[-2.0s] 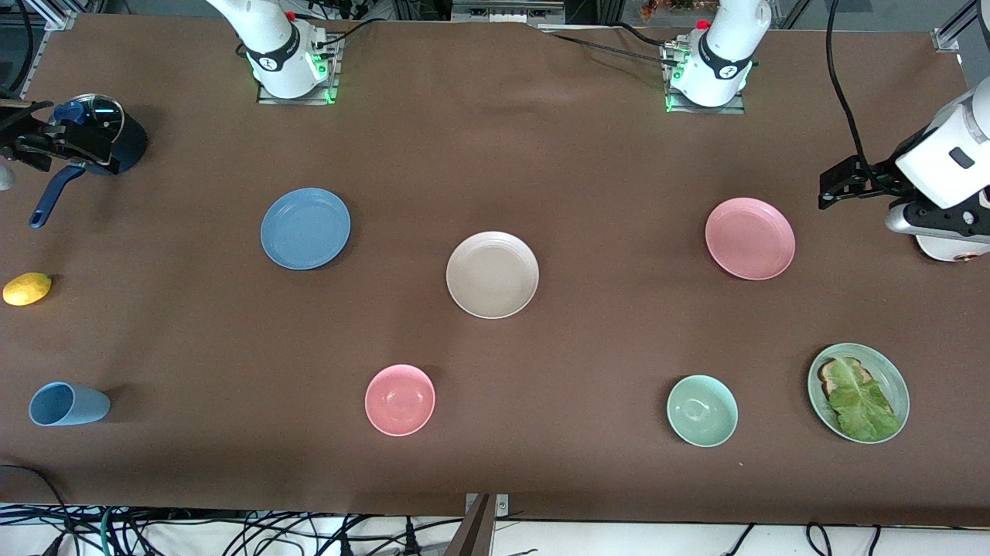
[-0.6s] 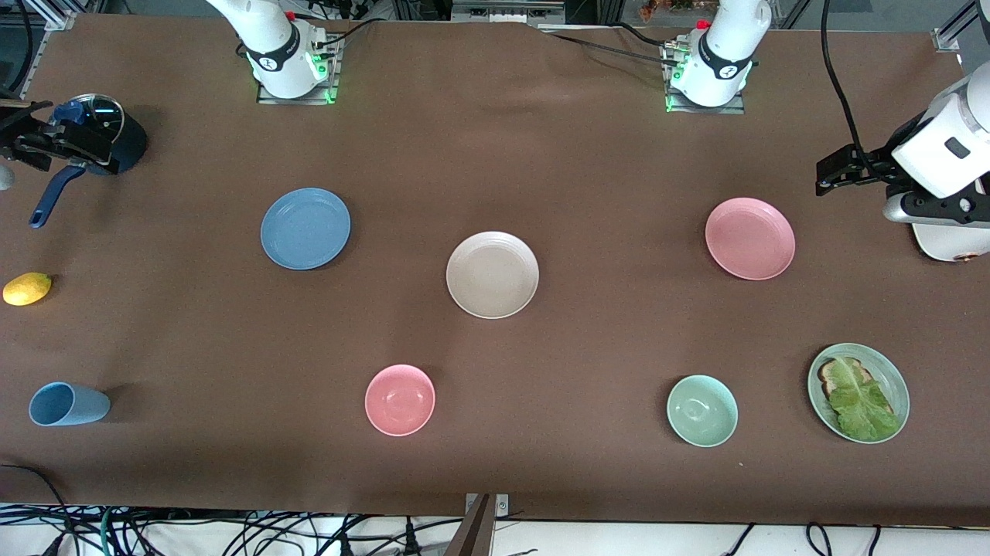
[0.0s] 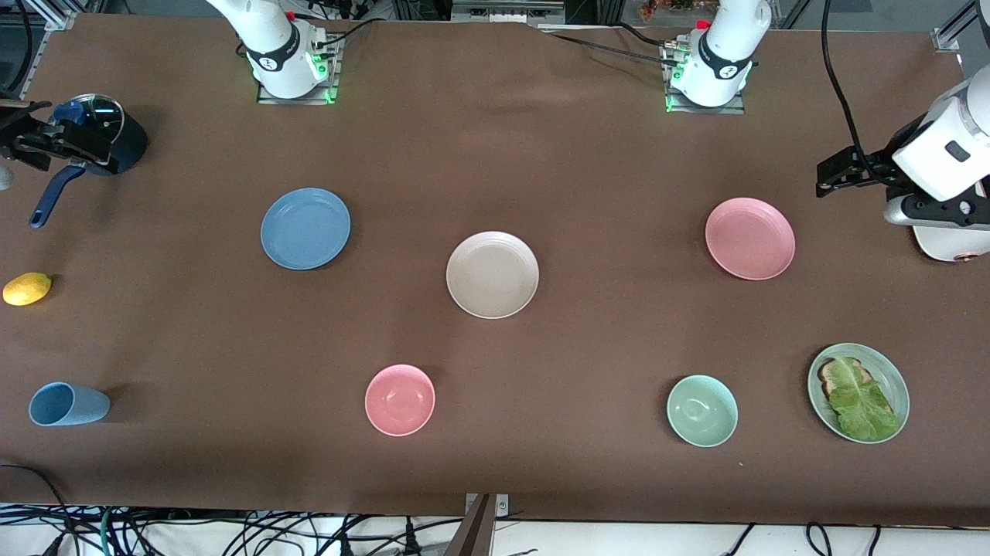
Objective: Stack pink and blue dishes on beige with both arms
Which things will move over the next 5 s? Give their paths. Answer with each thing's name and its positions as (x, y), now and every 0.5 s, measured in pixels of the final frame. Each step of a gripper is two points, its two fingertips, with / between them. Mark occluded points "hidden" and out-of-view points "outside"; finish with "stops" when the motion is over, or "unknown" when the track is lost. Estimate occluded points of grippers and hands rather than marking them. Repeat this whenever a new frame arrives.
robot's left gripper: (821, 190)/(885, 194) (821, 190)/(885, 194) (822, 190)/(887, 194) (817, 199)/(879, 203) (797, 230)/(851, 232) (826, 257)/(869, 263) (800, 263)/(836, 271) (792, 254)/(825, 265) (786, 236)/(820, 246) (786, 228)/(819, 237) (775, 234)/(808, 242)

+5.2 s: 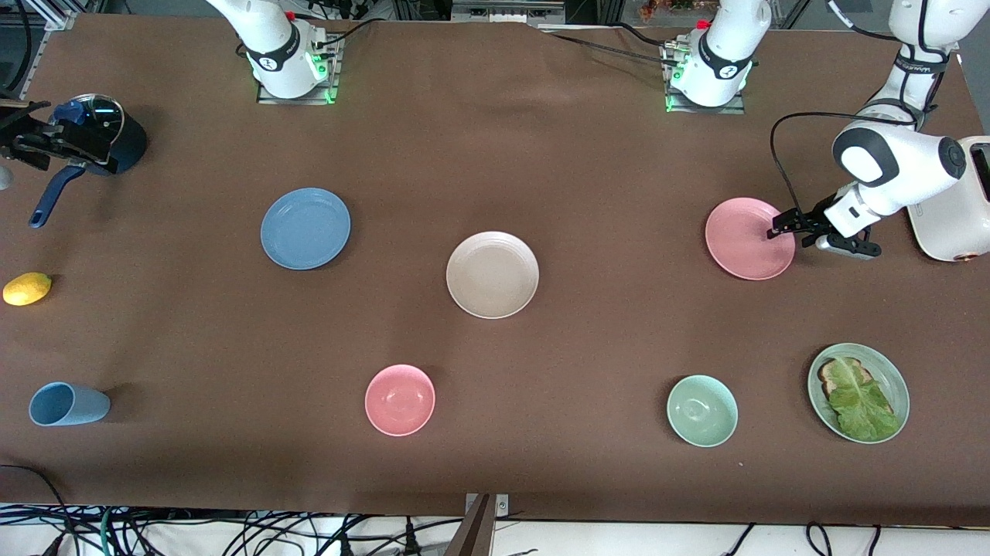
pink plate: (750, 238) (750, 238) (749, 241) (746, 248) (743, 254) (674, 253) (595, 250) (539, 251) (504, 257) (494, 266) (493, 273)
robot's left gripper: (771, 236)/(803, 243) (770, 237)/(800, 244) (779, 242)/(785, 243) (784, 245)/(786, 246) (789, 260)/(791, 261) (716, 261)/(719, 262) (629, 244)/(631, 244) (558, 236)/(561, 236) (534, 243)/(536, 242) (530, 251)/(537, 249) (542, 263)/(566, 256)

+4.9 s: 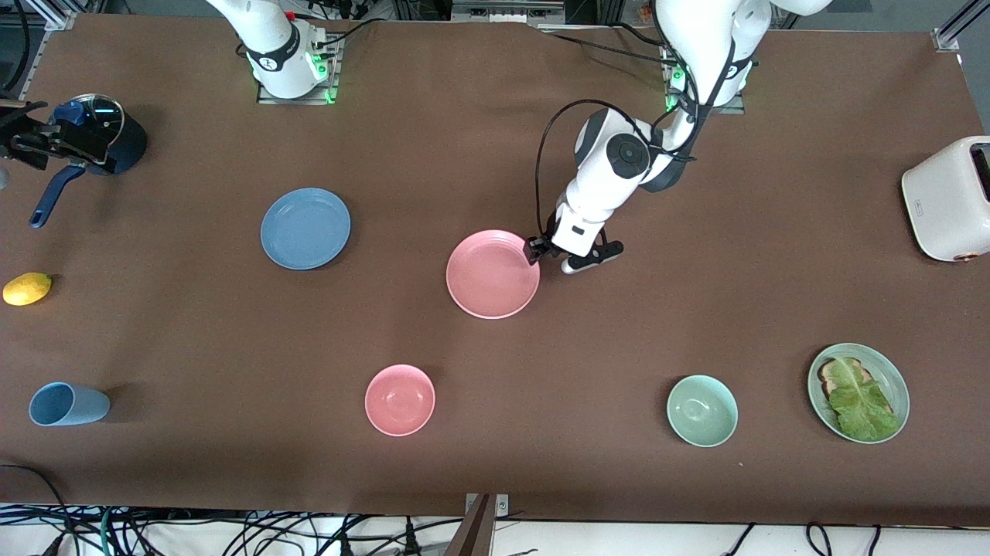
blue plate: (305, 229) (305, 229) (305, 229) (305, 229) (305, 229) (305, 230) (305, 233) (305, 237) (344, 242) (406, 250) (468, 257)
robot's left gripper: (529, 260)/(550, 253) (599, 263)/(631, 259) (689, 268)/(729, 270) (790, 262)/(837, 266) (843, 242)/(891, 247) (850, 196)/(911, 206) (848, 176)/(909, 187) (852, 181)/(912, 181) (854, 180)/(915, 182) (851, 183)/(911, 186) (840, 194)/(899, 197)
robot's right gripper: (49, 164)/(110, 168) (79, 166)/(135, 170) (170, 223)/(214, 226) (215, 236)/(251, 238) (232, 225)/(265, 228) (244, 229)/(271, 230) (258, 231)/(267, 231) (261, 234)/(263, 234) (256, 238)/(257, 238) (345, 236)/(347, 237) (428, 243)/(430, 243)

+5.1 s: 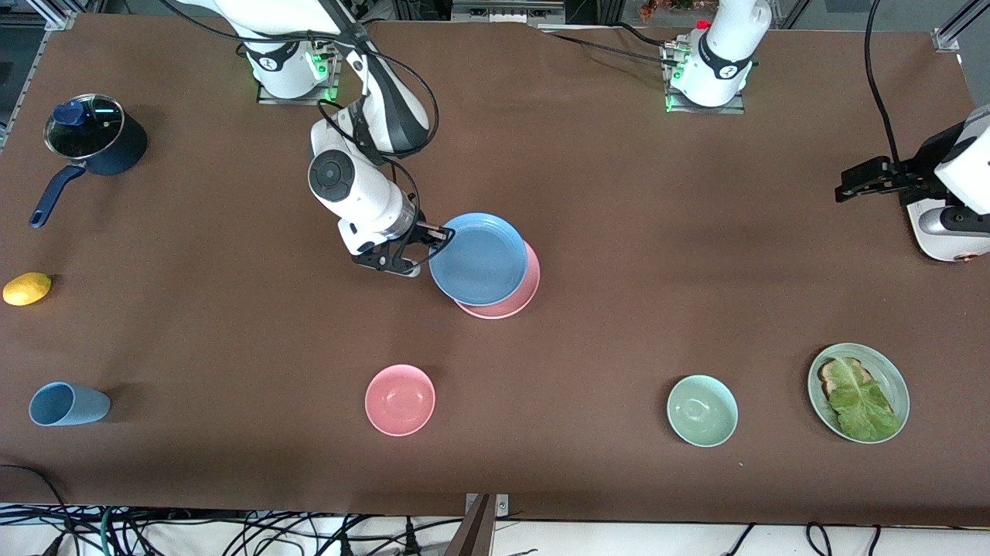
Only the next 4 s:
robot's right gripper: (432, 245)/(434, 246) (443, 253)/(445, 253) (445, 254)/(447, 254) (432, 255)/(460, 260) (356, 261)/(401, 266) (227, 259)/(280, 256) (106, 229)/(164, 230) (58, 157)/(116, 161) (65, 160)/(124, 163)

